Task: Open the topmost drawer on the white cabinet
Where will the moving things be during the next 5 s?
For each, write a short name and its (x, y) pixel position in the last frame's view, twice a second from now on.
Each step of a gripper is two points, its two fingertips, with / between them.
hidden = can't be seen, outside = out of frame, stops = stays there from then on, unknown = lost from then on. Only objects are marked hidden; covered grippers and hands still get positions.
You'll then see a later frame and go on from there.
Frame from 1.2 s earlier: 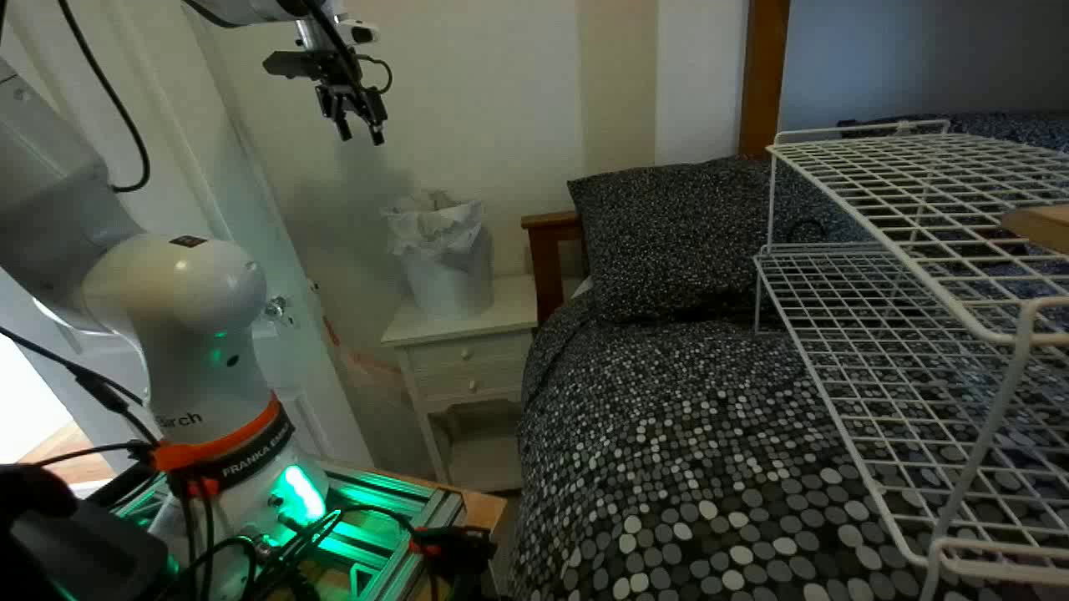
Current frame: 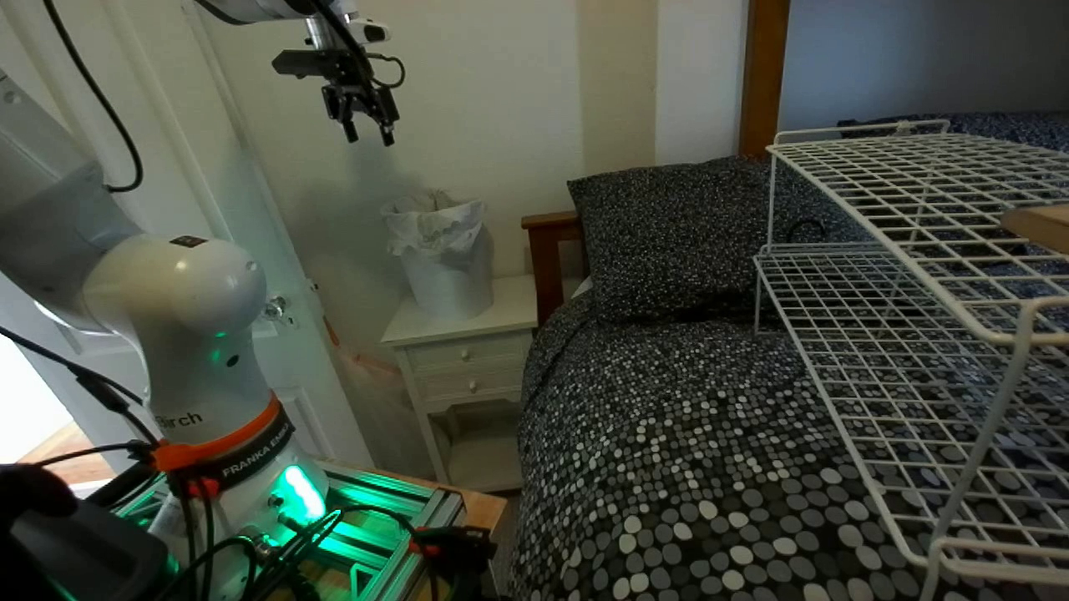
gripper: (391, 145)/(358, 142) (392, 170)/(347, 170) (401, 210)/(351, 207) (412, 212)/(365, 210) (445, 263)/(403, 264) (466, 305)/(427, 308) (459, 334)/(421, 335) (461, 332)/(423, 333) (462, 335)/(426, 334) (470, 356)/(434, 358) (474, 357)/(439, 360)

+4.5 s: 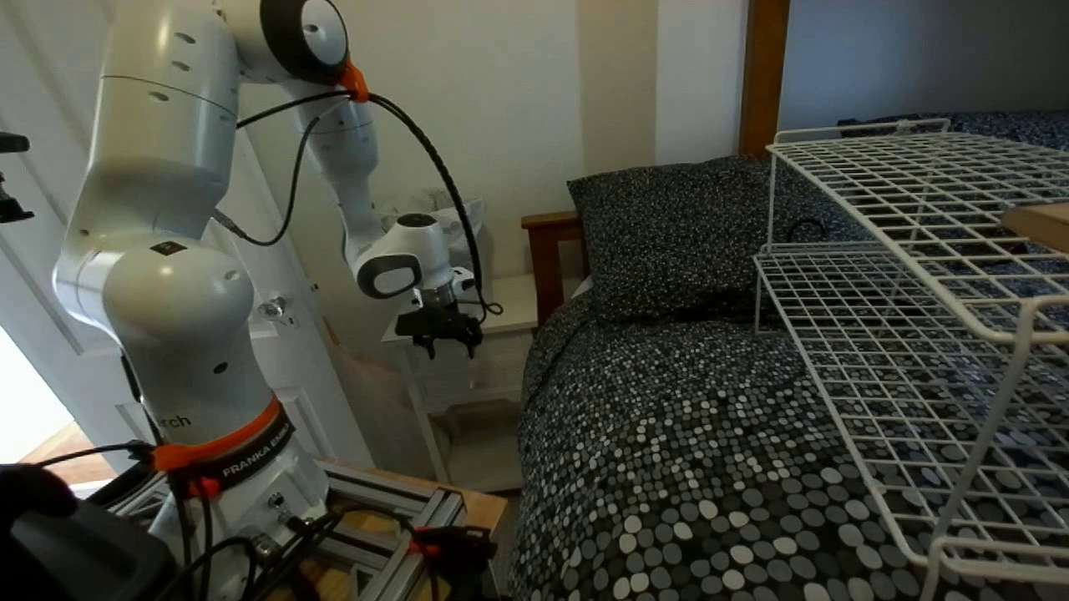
white drawer with round knob: (466, 351) (466, 351) (466, 351) (466, 351) (466, 351) (466, 351) (466, 351) (465, 355) (461, 367) (459, 373) (459, 375)
gripper: (470, 356)/(434, 357) (474, 356)/(439, 360) (475, 356)/(441, 361) (477, 352)/(443, 359) (477, 348)/(444, 354) (473, 355)/(453, 358) (468, 355)/(460, 356) (467, 359)/(459, 360) (465, 382)/(456, 383) (463, 394)/(454, 395) (466, 400)/(443, 401)

